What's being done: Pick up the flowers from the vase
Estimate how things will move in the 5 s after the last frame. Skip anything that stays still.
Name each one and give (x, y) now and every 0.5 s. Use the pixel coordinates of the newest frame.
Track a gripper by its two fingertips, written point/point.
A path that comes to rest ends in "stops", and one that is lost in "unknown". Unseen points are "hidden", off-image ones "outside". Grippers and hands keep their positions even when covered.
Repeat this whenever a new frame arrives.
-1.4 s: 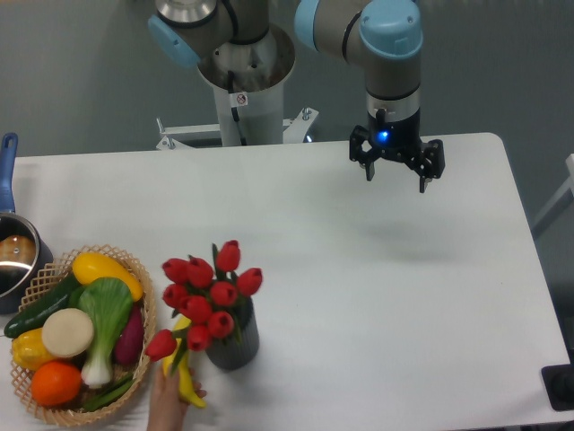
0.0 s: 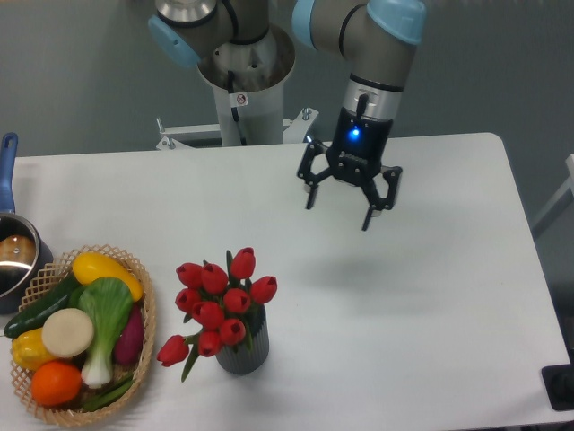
bouquet of red tulips: (220, 312) (220, 312) (220, 312) (220, 312) (218, 314) (218, 311) (228, 303) (248, 297) (272, 286) (297, 276) (344, 260)
gripper: (365, 226)/(314, 208) (314, 241)/(264, 210) (284, 301)/(239, 261) (257, 326)/(216, 283) (227, 313)/(227, 313) (230, 310)/(230, 310) (236, 298)/(236, 298) (252, 294)/(252, 294) (274, 284)/(274, 284) (285, 275)/(285, 275) (331, 258)/(331, 258)

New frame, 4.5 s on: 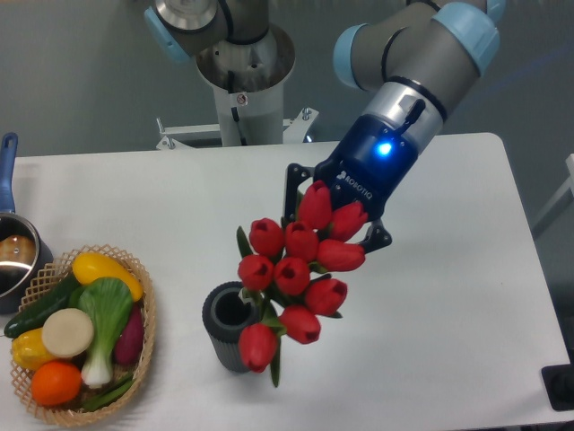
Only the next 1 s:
bouquet of red tulips: (297, 276) (344, 260) (392, 244)
gripper: (285, 275)/(285, 275) (331, 258)/(331, 258) (387, 234)/(387, 234)

